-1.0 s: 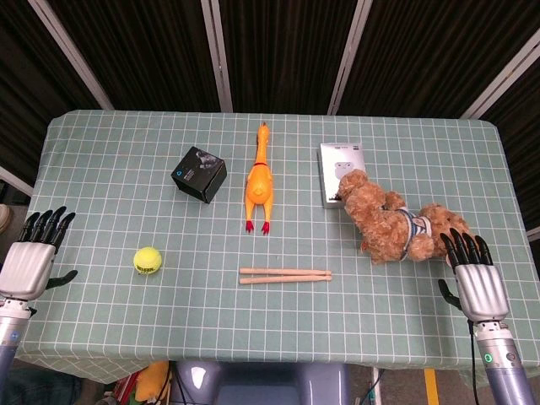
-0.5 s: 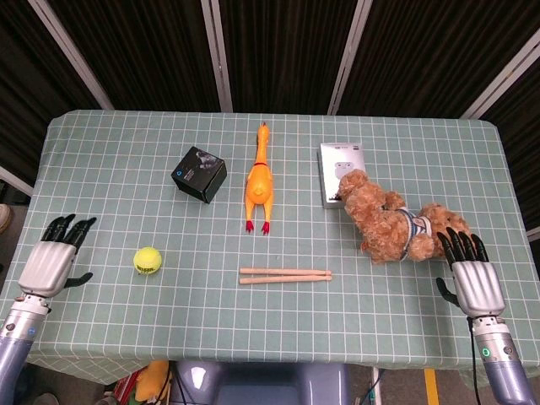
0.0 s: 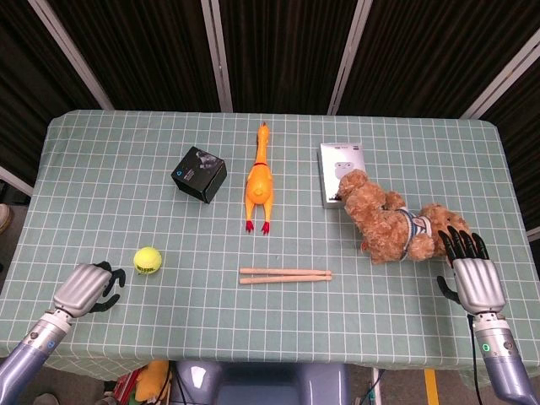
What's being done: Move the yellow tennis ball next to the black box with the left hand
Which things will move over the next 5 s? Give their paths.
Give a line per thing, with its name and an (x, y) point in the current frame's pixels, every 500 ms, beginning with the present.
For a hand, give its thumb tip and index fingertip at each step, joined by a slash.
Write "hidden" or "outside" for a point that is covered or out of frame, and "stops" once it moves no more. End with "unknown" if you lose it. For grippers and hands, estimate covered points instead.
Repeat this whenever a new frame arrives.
yellow tennis ball: (148, 261) (148, 261) (155, 251) (163, 238) (168, 226) (171, 215) (172, 205) (172, 196) (175, 190) hidden hidden
left robot hand: (119, 295)/(122, 284) (141, 302)/(147, 292) (149, 292)/(162, 273) (156, 281)/(170, 254) (162, 270)/(176, 242) (165, 256)/(179, 229) (167, 247)/(181, 220) (169, 239)/(181, 213) (173, 230)/(185, 203) (178, 223)/(188, 196) (179, 223)/(190, 191)
right robot hand: (440, 277)/(440, 231) (443, 276)/(445, 230) (450, 275)/(452, 229) (455, 273)/(459, 225) (460, 270)/(466, 223) (465, 268)/(472, 221) (470, 266)/(479, 219) (474, 265)/(484, 219) stops

